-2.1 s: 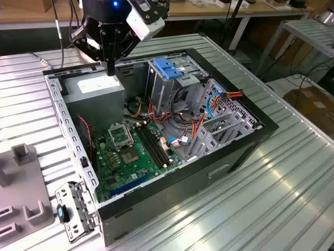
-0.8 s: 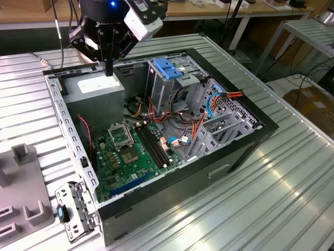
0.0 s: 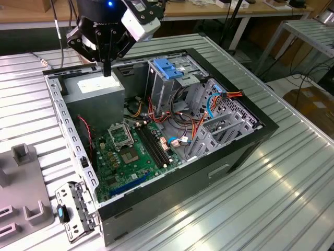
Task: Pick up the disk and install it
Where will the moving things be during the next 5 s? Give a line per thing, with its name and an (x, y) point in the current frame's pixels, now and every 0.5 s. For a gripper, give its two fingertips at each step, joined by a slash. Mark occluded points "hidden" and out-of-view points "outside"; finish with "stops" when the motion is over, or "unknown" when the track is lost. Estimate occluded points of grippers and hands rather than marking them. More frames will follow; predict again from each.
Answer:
gripper: (107, 76)/(107, 76) (104, 76)/(104, 76) (103, 77)/(103, 77) (101, 77)/(100, 77) (100, 77)/(100, 77) (98, 77)/(98, 77) (96, 78)/(95, 78) (94, 78)/(93, 78) (90, 79)/(90, 79) (87, 79)/(87, 80) (84, 80)/(84, 80)

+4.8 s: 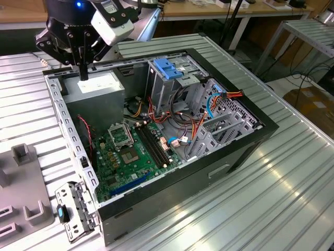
gripper: (85, 80)/(85, 80) (81, 81)/(81, 81) (77, 82)/(76, 82) (73, 82)/(73, 82) (68, 83)/(68, 83) (64, 84)/(64, 84) (61, 85)/(61, 85) (56, 86)/(56, 86) (51, 87)/(51, 87) (50, 87)/(50, 87) (47, 88)/(47, 88)

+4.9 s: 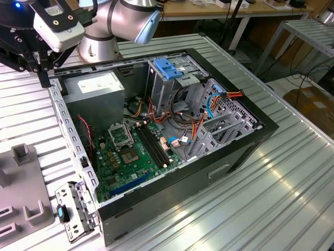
gripper: (48, 87)/(47, 87) (43, 88)/(43, 88) (36, 88)/(36, 88) (34, 88)/(33, 88) (31, 88)/(31, 88) (27, 89)/(27, 89) (23, 90)/(22, 90) (18, 90)/(18, 90) (15, 91)/(15, 91) (11, 92)/(11, 92) (8, 92)/(8, 92)

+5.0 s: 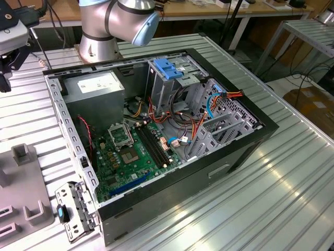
gripper: (8, 92)/(8, 92) (5, 93)/(4, 93) (1, 94)/(1, 94) outside outside outside outside outside outside outside outside

